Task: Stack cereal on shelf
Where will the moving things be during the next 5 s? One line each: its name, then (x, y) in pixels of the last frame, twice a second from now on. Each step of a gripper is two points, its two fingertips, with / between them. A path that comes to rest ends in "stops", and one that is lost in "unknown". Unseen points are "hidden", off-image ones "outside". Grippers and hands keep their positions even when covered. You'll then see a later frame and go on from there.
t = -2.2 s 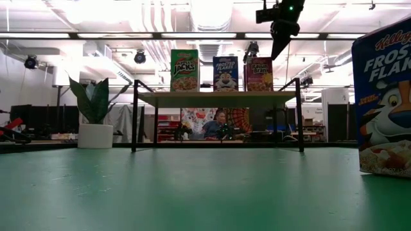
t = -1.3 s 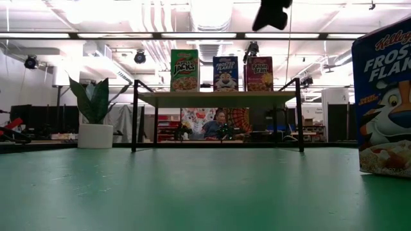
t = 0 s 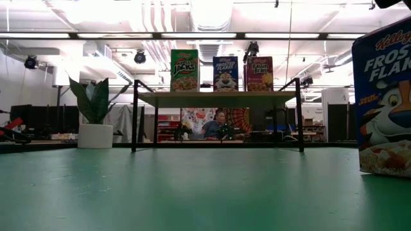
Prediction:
blue Frosted Flakes cereal box: (393, 98) (393, 98) (391, 98) (366, 88) (314, 69) (262, 50) (239, 51) (240, 64) (241, 68) stops
robot's right gripper: outside (405, 25)/outside (396, 41)/(410, 54) (340, 40)/(350, 52) outside/(251, 4) (237, 8)/(237, 12) (239, 32)/(238, 35) (237, 45)/(236, 47) (235, 49)/(235, 51) (232, 35)/(232, 38) (258, 44)/(258, 45)

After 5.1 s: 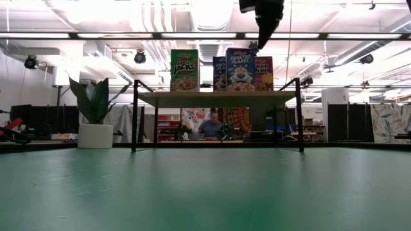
blue Frosted Flakes cereal box: (240, 69) (238, 70) (233, 70) (229, 70) stops
robot's left gripper: outside outside outside outside outside outside outside outside (56, 41)/(57, 40) outside outside
robot's right gripper: (260, 49)/(260, 49) (252, 61)/(252, 61) (247, 59)/(247, 59) (243, 58)/(243, 58) (242, 57)/(242, 57) (245, 57)/(245, 57) (238, 31)/(238, 31) (240, 20)/(240, 20) (257, 18)/(257, 18) (274, 4)/(274, 4) (276, 8)/(276, 8)

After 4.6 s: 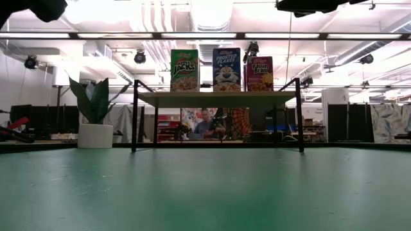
purple Raisin Bran cereal box: hidden hidden hidden hidden hidden hidden hidden hidden (94, 24) (166, 23) (230, 28)
robot's left gripper: outside outside outside outside outside outside outside outside (46, 18)/(51, 2) outside (228, 4)/outside
robot's right gripper: (276, 6)/(276, 6) (276, 8)/(276, 8) (276, 8)/(276, 8) (277, 10)/(277, 10) (278, 12)/(278, 12) (278, 12)/(278, 12) (278, 13)/(278, 13) (279, 15)/(279, 15) (297, 22)/(297, 22) (310, 36)/(310, 36) (326, 18)/(326, 18)

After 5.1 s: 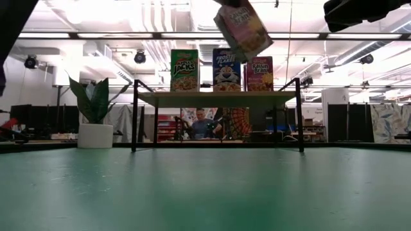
purple Raisin Bran cereal box: (243, 30) (257, 40) (262, 53) (264, 59) (256, 62) (258, 65) (263, 68) stops
robot's left gripper: (231, 7)/(234, 3) (244, 19)/(249, 16) (250, 32)/(256, 31) (253, 39)/(259, 38) (254, 37)/(261, 36) (258, 35)/(266, 33) (257, 40)/(266, 38) (251, 12)/(259, 10) outside (195, 9)/(195, 9) (191, 20)/(191, 20)
robot's right gripper: (326, 18)/(326, 18) (326, 18)/(326, 18) (326, 20)/(326, 20) (327, 23)/(327, 23) (327, 24)/(327, 24) (327, 24)/(327, 24) (327, 24)/(327, 24) (316, 28)/(316, 28) (285, 23)/(285, 23) (249, 13)/(249, 13) (222, 30)/(222, 30)

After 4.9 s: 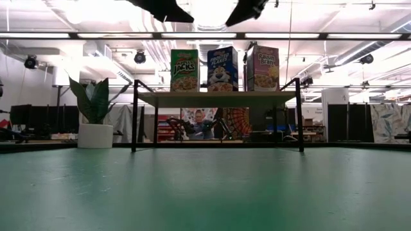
robot's left gripper: (192, 20)/(192, 20) (181, 19)/(181, 19) (175, 17)/(175, 17) stops
robot's right gripper: (227, 25)/(227, 25) (209, 42)/(209, 42) (213, 50)/(213, 50) (216, 38)/(216, 38) (237, 45)/(237, 45) (238, 46)/(238, 46) (240, 46)/(240, 46) (237, 44)/(237, 44) (238, 49)/(238, 49) (239, 50)/(239, 50) (241, 44)/(241, 44)

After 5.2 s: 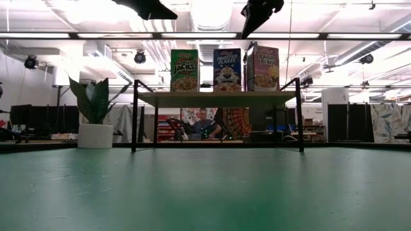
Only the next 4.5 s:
robot's left gripper: (175, 17)/(175, 17) (175, 17)/(175, 17) (175, 16)/(175, 16) (176, 16)/(176, 16) (176, 16)/(176, 16) outside outside outside outside (99, 2)/(99, 2)
robot's right gripper: (242, 40)/(242, 40) (243, 47)/(243, 47) (250, 47)/(250, 47) (250, 49)/(250, 49) (250, 49)/(250, 49) (248, 21)/(248, 21) (255, 17)/(255, 17) (271, 27)/(271, 27) (292, 28)/(292, 28) (309, 24)/(309, 24)

